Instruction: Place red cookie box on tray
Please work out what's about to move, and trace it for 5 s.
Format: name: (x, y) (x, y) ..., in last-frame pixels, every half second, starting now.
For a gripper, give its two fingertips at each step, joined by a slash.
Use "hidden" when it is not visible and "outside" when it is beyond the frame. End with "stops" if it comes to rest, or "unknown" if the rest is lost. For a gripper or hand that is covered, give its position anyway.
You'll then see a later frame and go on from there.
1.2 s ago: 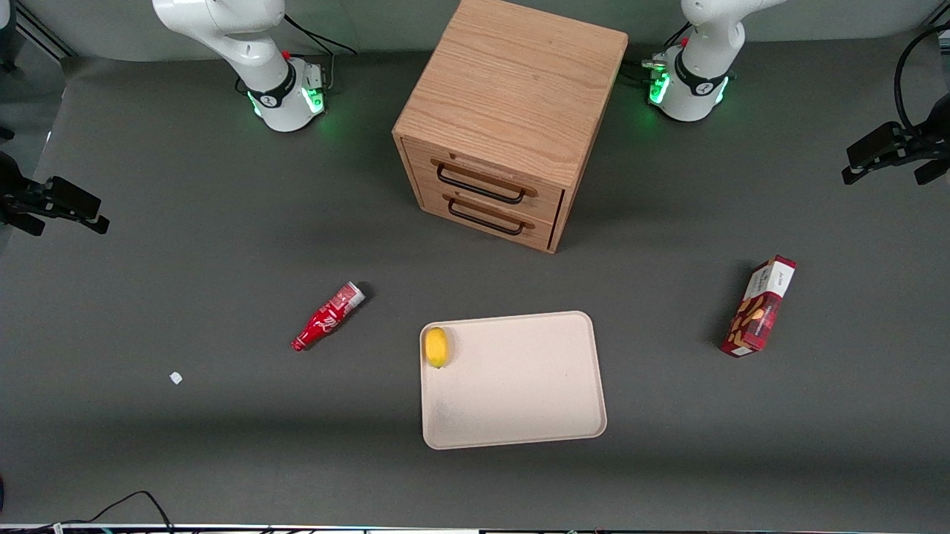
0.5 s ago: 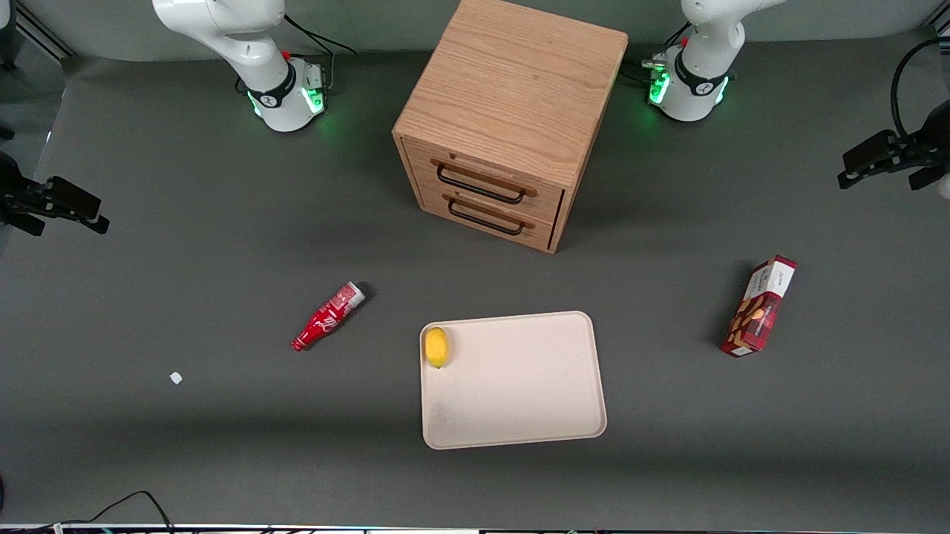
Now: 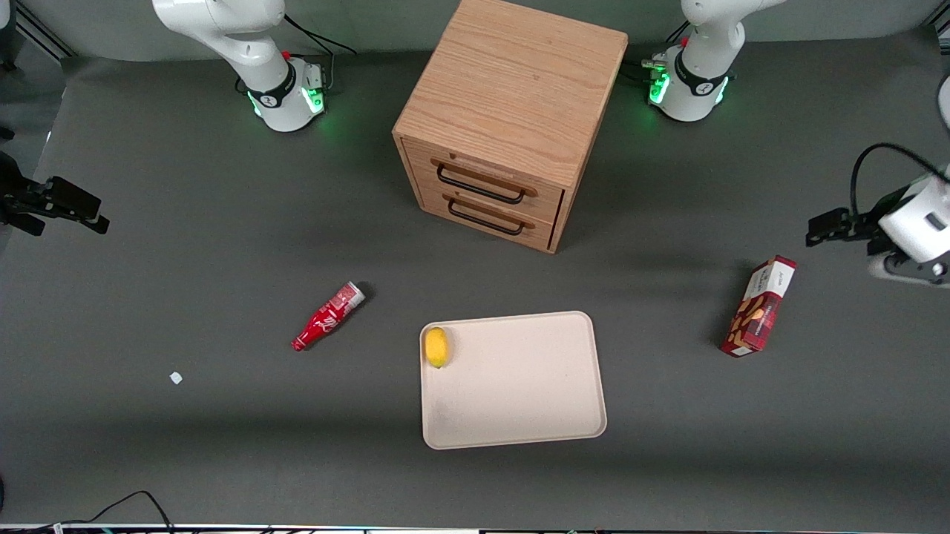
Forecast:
red cookie box: (758, 306) (758, 306) (758, 306) (758, 306) (756, 306) (754, 306) (751, 307) (745, 311) (673, 331) (627, 345) (588, 358)
gripper: (809, 243)/(865, 251) (783, 281)/(834, 291) (760, 306)/(806, 319) (737, 307)/(779, 320) (739, 307)/(770, 317) (748, 311)/(759, 314) (753, 312)/(761, 315) (743, 319)/(754, 320) (674, 340)/(684, 340) (601, 357)/(611, 356) (583, 365)/(592, 364)

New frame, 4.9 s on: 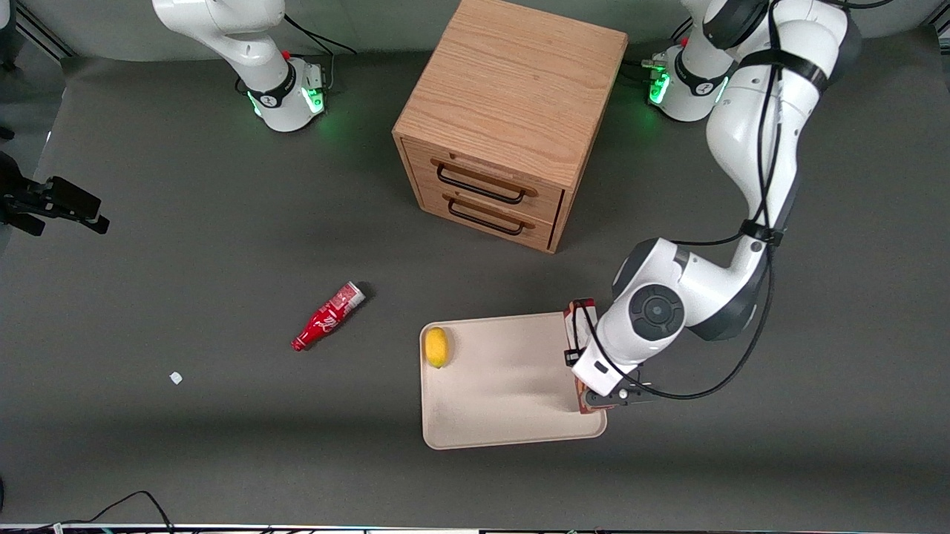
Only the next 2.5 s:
gripper: (586, 365)/(595, 364) (581, 367)/(589, 366) (569, 375)/(593, 372) (561, 379)/(604, 374) (625, 377)/(672, 368) (752, 281)/(809, 272)

